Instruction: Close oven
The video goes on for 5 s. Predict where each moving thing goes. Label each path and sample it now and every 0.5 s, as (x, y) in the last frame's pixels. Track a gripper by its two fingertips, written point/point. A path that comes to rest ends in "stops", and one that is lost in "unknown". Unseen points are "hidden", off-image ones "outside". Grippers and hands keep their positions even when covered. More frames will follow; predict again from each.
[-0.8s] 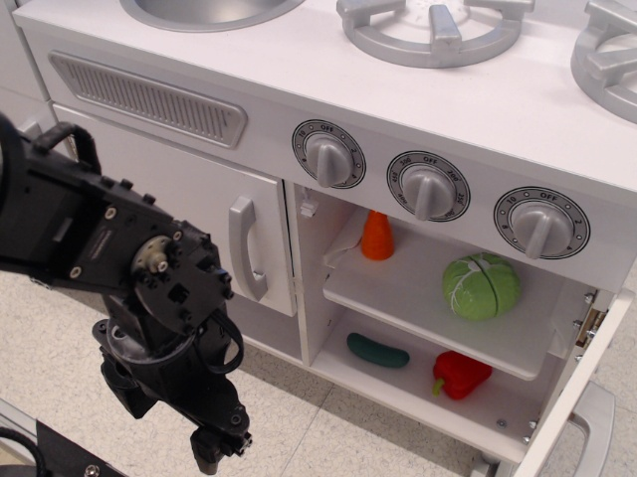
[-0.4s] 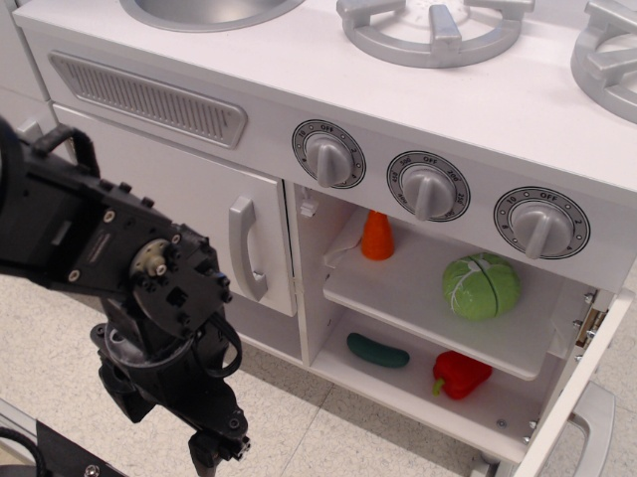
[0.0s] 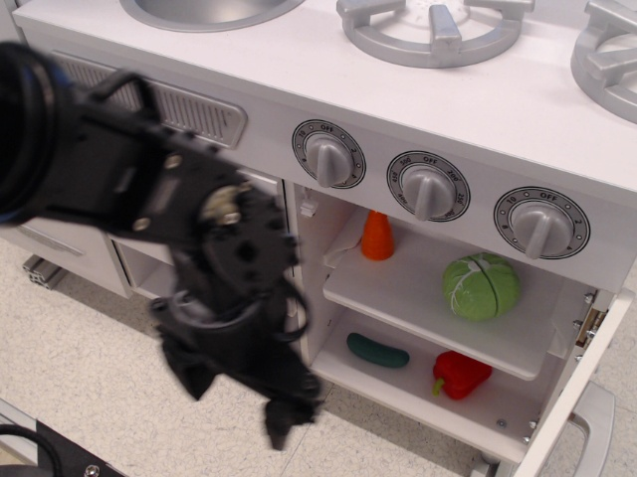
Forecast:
white oven door with window and gray handle: (575, 437) (575, 437) (575, 437) (575, 437) (545, 451) (466, 441) (448, 437) (445, 433) (441, 429) (432, 412) (424, 381)
black robot gripper: (196, 399)/(277, 449) (313, 406)/(406, 461) (406, 434)/(510, 475) (418, 470)/(525, 475) (382, 475)/(484, 475) (306, 398)/(397, 439) (284, 416)/(378, 462) (297, 466)/(394, 475) (317, 475)/(415, 475) (318, 442)/(409, 454) (312, 385)/(392, 406)

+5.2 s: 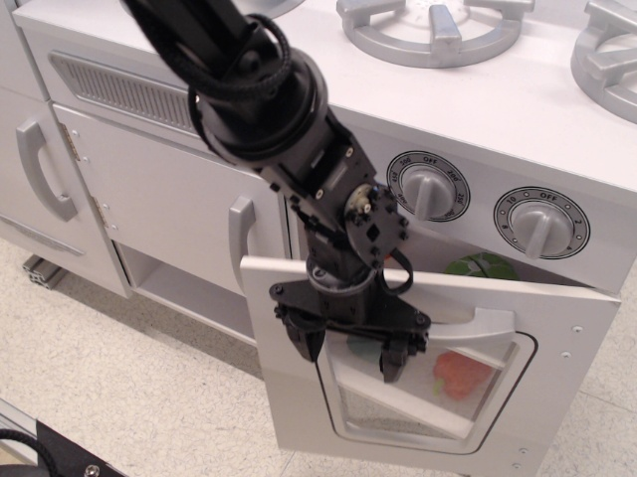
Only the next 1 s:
white oven door with window and gray handle: (423, 366) (428, 347) (434, 334)
black robot gripper: (312, 362)/(389, 382) (319, 338)/(395, 353) (322, 315)/(397, 327)

